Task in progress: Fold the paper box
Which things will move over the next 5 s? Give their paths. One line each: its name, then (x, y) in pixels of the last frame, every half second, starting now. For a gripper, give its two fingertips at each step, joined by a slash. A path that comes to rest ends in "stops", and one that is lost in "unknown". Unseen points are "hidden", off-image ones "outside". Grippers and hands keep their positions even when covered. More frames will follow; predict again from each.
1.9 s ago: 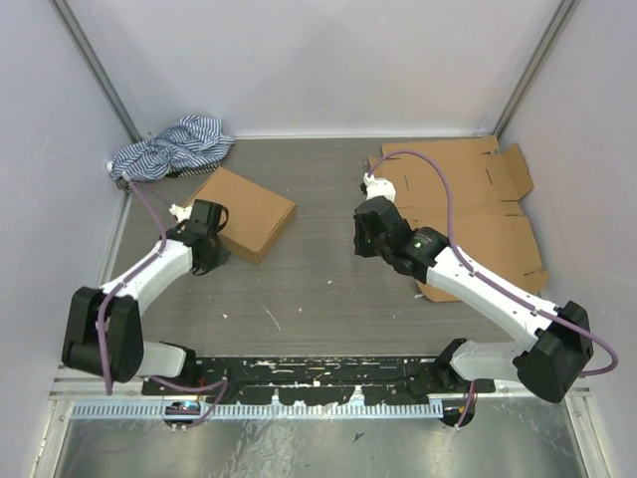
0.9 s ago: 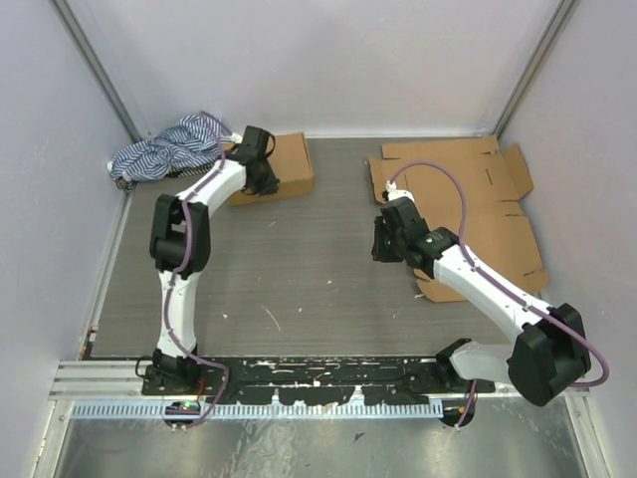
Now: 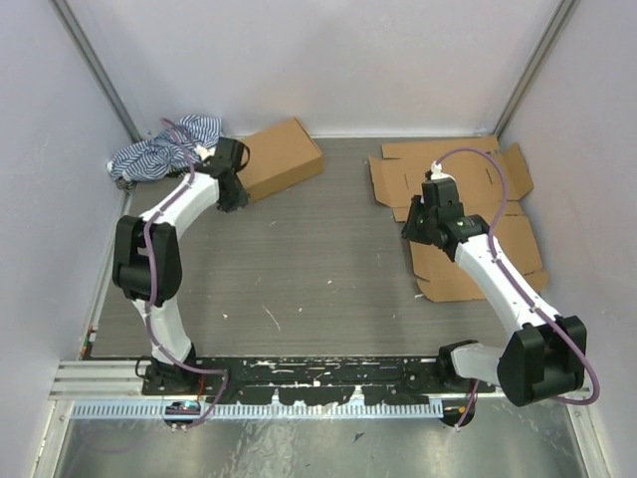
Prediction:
closed brown cardboard box: (277, 160) (280, 159) (302, 155) (302, 155) (301, 154) (297, 148) stops
flat cardboard box blank: (463, 216) (463, 216) (463, 216) (463, 216) (463, 216) (463, 216) (463, 216) (463, 217) (461, 222) (454, 228) (450, 228)
robot's left gripper: (234, 205)/(238, 203) (228, 182)/(233, 179) (237, 141)/(241, 138) (311, 164)/(313, 163) (290, 177)/(292, 176) (247, 183)/(250, 182) (283, 204)/(288, 202) (274, 249)/(280, 248) (260, 255)/(267, 254) (251, 256)/(258, 255) (244, 267)/(252, 265)
robot's right gripper: (403, 232)/(409, 233) (399, 231)/(405, 233) (398, 233)/(403, 234) (396, 233)/(402, 234) (397, 233)/(402, 234) (405, 227)/(411, 229) (414, 247)/(429, 254) (407, 250)/(427, 254) (410, 262)/(410, 262) (401, 251)/(417, 252) (399, 265)/(411, 264)

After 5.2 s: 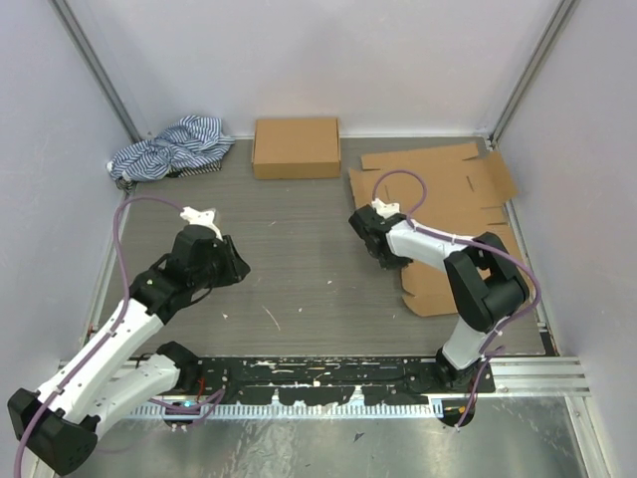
closed brown cardboard box: (297, 148) (285, 152) (275, 158) (275, 158) (274, 158) (275, 153) (276, 148) stops
flat cardboard box blank: (445, 227) (402, 248) (394, 266) (376, 279) (351, 273) (352, 254) (345, 252) (313, 271) (312, 270) (312, 271) (315, 276)
robot's left gripper: (240, 269)/(248, 267) (234, 262)/(243, 259) (235, 253)/(246, 250) (258, 201)/(264, 199) (268, 192)/(272, 191) (245, 201)/(251, 199) (226, 225)/(233, 222) (222, 240)/(230, 237) (224, 252)/(232, 249) (242, 266)/(250, 263) (250, 271)/(257, 268)
robot's right gripper: (404, 265)/(404, 265) (371, 273)/(371, 273) (379, 305)/(379, 305) (369, 325)/(369, 325) (340, 326)/(340, 325) (310, 285)/(311, 285) (322, 271)/(322, 271) (284, 317)/(285, 317) (265, 308)/(289, 303) (333, 244)/(346, 244) (346, 279)/(358, 280)

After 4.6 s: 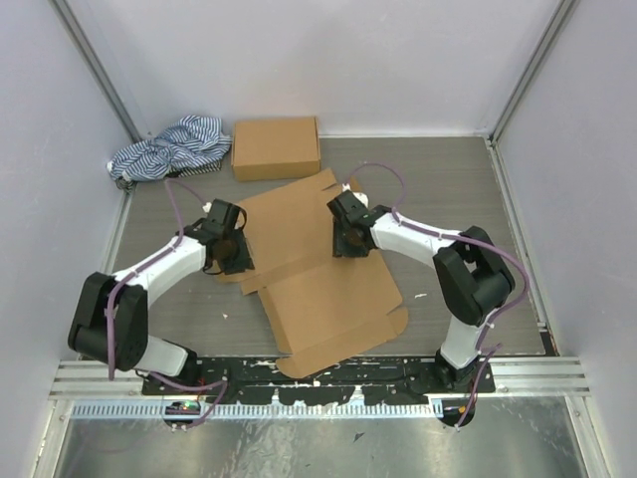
robot's left gripper: (245, 269)/(252, 266) (252, 266)/(259, 264) (253, 260)/(260, 258) (248, 249)/(260, 245) (256, 291)/(268, 288) (266, 300)/(277, 298) (271, 295)/(282, 293) (273, 299)/(284, 297) (275, 302)/(286, 301) (278, 302)/(289, 301) (281, 300)/(292, 300)
robot's right gripper: (338, 256)/(351, 256) (345, 289)/(358, 289) (326, 318)/(340, 316) (341, 258)/(369, 261) (368, 274)/(394, 278) (367, 287)/(390, 291) (363, 302)/(379, 303) (358, 266)/(385, 269) (354, 270)/(379, 273) (353, 267)/(377, 269) (332, 257)/(354, 259)

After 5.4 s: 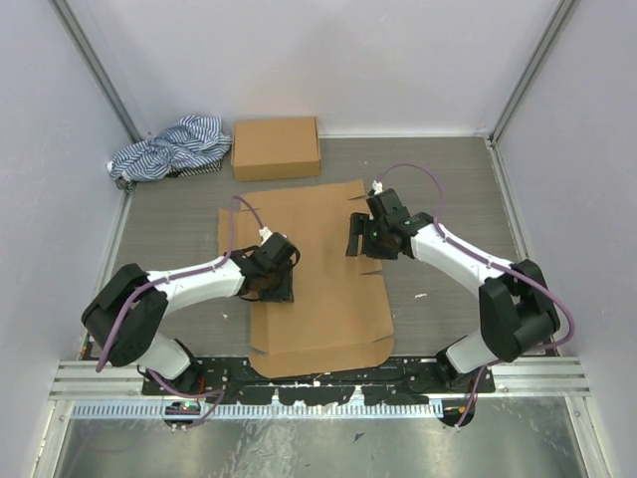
robot's left gripper: (282, 300)/(292, 299) (281, 300)/(291, 299) (281, 300)/(291, 299) (280, 300)/(290, 300) (256, 308)/(269, 307) (232, 295)/(246, 293) (226, 280)/(245, 275) (240, 277)/(257, 273) (246, 274)/(260, 271) (252, 268)/(265, 264) (272, 274)/(284, 272)
robot's right gripper: (349, 253)/(374, 256) (359, 261)/(384, 265) (356, 258)/(377, 260) (340, 265)/(361, 265) (340, 266)/(359, 265) (355, 265)/(357, 265) (364, 272)/(366, 272) (364, 272)/(365, 272) (363, 272)/(365, 272) (364, 273)/(367, 273) (355, 273)/(366, 272)

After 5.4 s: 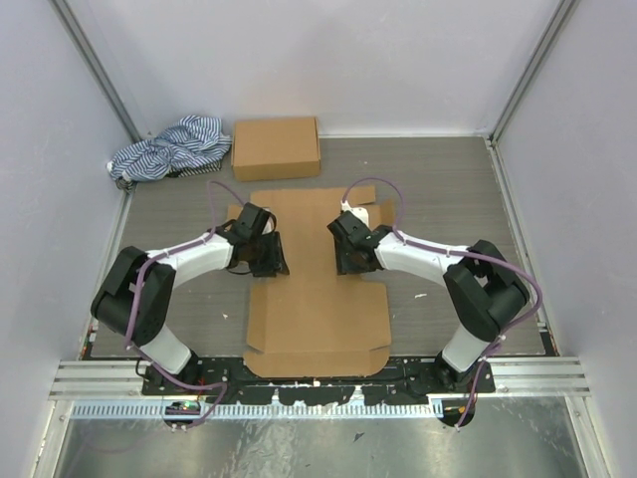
flat cardboard box blank: (315, 280) (315, 279) (314, 279) (314, 279) (314, 279) (314, 280) (314, 281) (313, 284) (315, 295) (319, 289) (320, 289)
robot's left gripper: (277, 274)/(288, 271) (278, 272)/(289, 269) (270, 269)/(284, 266) (247, 193)/(264, 188) (245, 191)/(260, 185) (245, 186)/(260, 180) (247, 186)/(262, 180) (246, 186)/(261, 180) (244, 193)/(258, 187) (243, 192)/(257, 186) (233, 190)/(243, 182)
robot's right gripper: (344, 270)/(360, 268) (338, 270)/(354, 267) (337, 266)/(355, 263) (351, 184)/(375, 185) (351, 194)/(373, 197) (354, 188)/(377, 191) (355, 191)/(373, 194) (358, 188)/(358, 188) (362, 199)/(362, 199) (361, 185)/(361, 185) (362, 185)/(362, 185)

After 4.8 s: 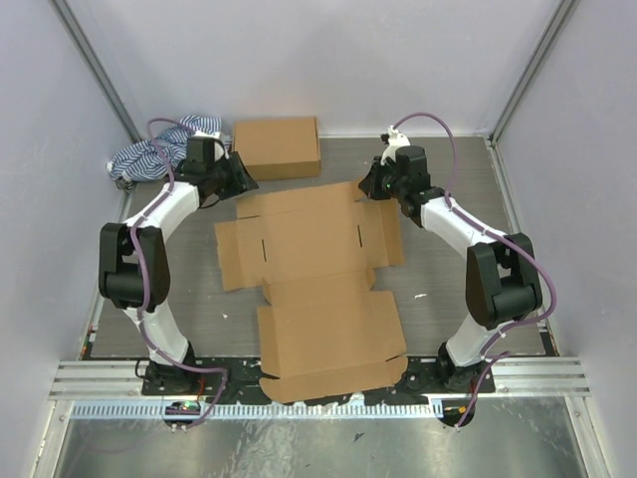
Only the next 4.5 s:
robot's left gripper: (243, 190)/(255, 184) (240, 195)/(250, 188) (246, 203)/(257, 198) (259, 202)/(267, 199) (265, 204)/(273, 202) (274, 202)/(281, 200) (280, 210)/(287, 208) (275, 213)/(282, 212) (262, 199)/(269, 197) (259, 198)/(267, 197)
robot's right gripper: (362, 185)/(362, 185) (361, 183)/(361, 183) (362, 183)/(362, 183) (363, 186)/(363, 186) (360, 197)/(362, 197) (344, 199)/(354, 200) (335, 205)/(349, 206) (335, 206)/(352, 207) (346, 194)/(365, 193) (354, 197)/(360, 197)

